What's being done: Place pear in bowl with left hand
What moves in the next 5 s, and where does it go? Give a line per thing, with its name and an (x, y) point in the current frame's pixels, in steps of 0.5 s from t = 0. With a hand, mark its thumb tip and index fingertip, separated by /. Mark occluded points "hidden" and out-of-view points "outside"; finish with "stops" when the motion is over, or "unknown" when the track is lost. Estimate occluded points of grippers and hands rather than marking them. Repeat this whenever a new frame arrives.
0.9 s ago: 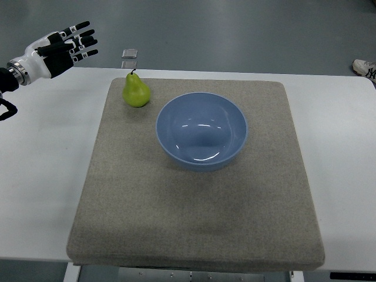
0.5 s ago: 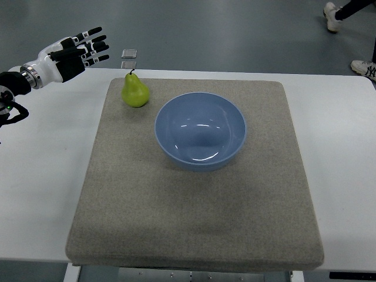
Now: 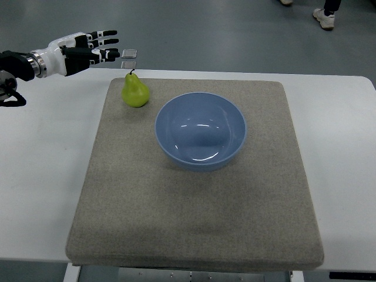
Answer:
green pear: (136, 92) (136, 92) (136, 92) (137, 92) (136, 83) (136, 67) (149, 77) (182, 118) (201, 138) (208, 143) (209, 144)
black and white robot hand: (118, 55)/(116, 32) (122, 79)/(130, 43) (133, 98)/(146, 59) (136, 105)/(149, 74) (137, 99)/(150, 71) (137, 85)/(150, 57) (149, 95)/(165, 69) (177, 137)/(199, 114) (189, 149)/(222, 117) (196, 134)/(231, 85) (165, 46)/(165, 15)

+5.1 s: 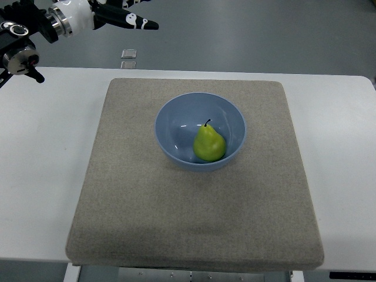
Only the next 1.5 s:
black and white robot hand: (157, 26)/(150, 0) (116, 18)/(101, 0) (112, 29)/(108, 16) (110, 40)/(111, 29)

